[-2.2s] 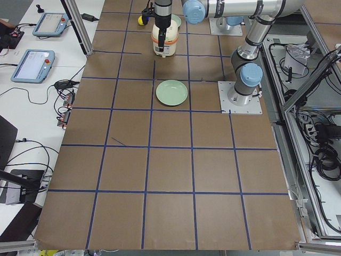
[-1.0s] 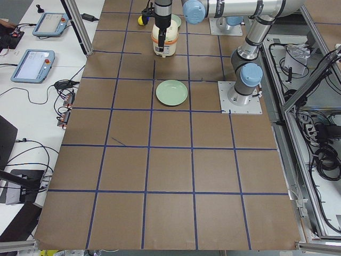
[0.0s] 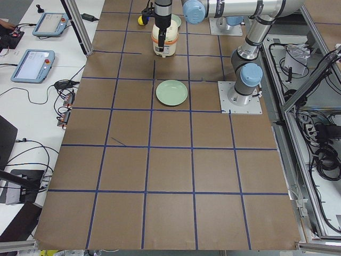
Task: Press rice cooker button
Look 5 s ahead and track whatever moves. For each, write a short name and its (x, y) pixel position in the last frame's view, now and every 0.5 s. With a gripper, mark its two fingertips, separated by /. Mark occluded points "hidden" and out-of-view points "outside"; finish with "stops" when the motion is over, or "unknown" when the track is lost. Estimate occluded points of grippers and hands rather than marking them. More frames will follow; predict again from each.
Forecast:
left black gripper: (161, 20)/(161, 19) (161, 22)/(161, 21) (161, 24)/(161, 23) (161, 25)/(161, 24) (161, 25)/(161, 24) stops

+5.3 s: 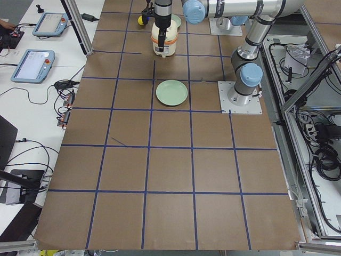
left black gripper: (161, 28)/(161, 27) (161, 26)/(161, 25) (161, 23)/(161, 22) (161, 21)/(161, 20) (161, 20)/(161, 19) stops

